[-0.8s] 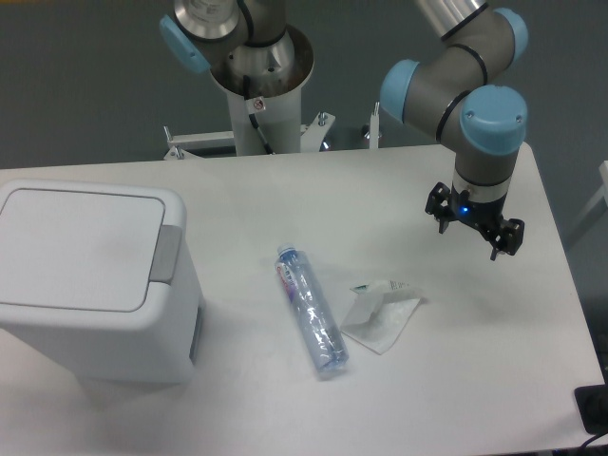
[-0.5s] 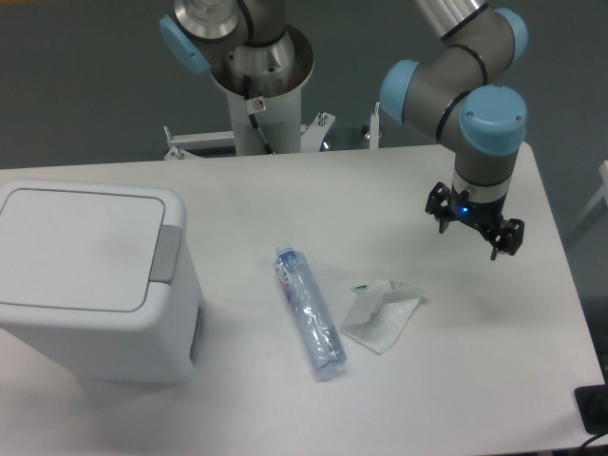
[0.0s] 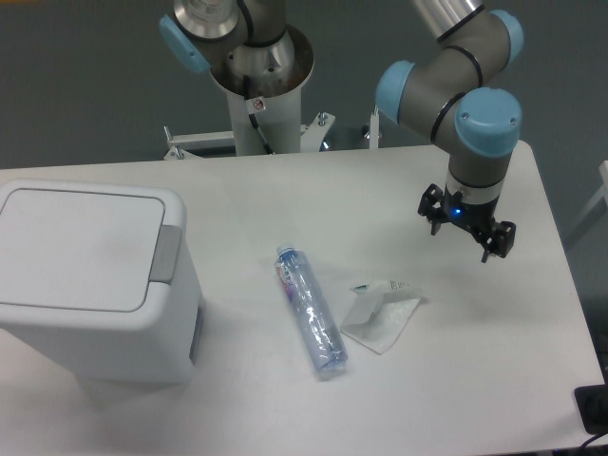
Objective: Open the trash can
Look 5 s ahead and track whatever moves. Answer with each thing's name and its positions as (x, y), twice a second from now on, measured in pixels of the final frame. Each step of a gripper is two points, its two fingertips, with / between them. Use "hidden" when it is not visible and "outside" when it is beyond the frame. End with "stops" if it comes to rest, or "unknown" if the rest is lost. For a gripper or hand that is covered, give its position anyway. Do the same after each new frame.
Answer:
white trash can lid: (78, 249) (78, 249) (78, 249) (78, 249) (78, 249) (78, 249) (78, 249) (56, 233) (27, 213) (18, 219) (9, 225)
gripper: (487, 256)/(440, 231) (441, 274)/(389, 258) (364, 312)/(310, 294) (328, 312)/(268, 294) (289, 288)/(223, 264) (247, 285)/(181, 259) (235, 289)/(171, 263) (235, 292)/(171, 266) (235, 292)/(171, 266) (249, 292)/(182, 264) (337, 282)/(269, 261)

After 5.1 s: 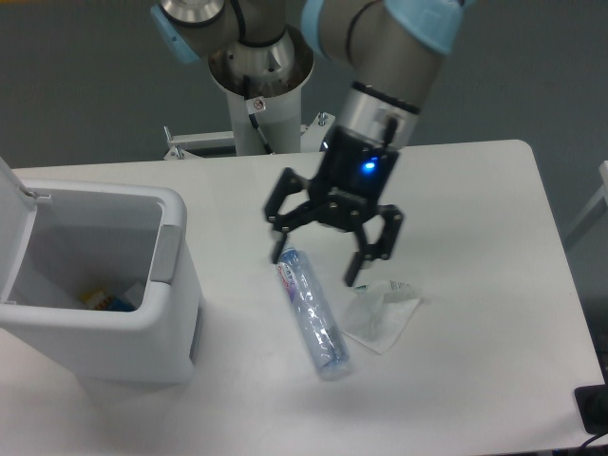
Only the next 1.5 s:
gripper: (347, 280)/(279, 259) (470, 287)/(407, 274) (524, 282)/(463, 272) (517, 252)/(463, 231)

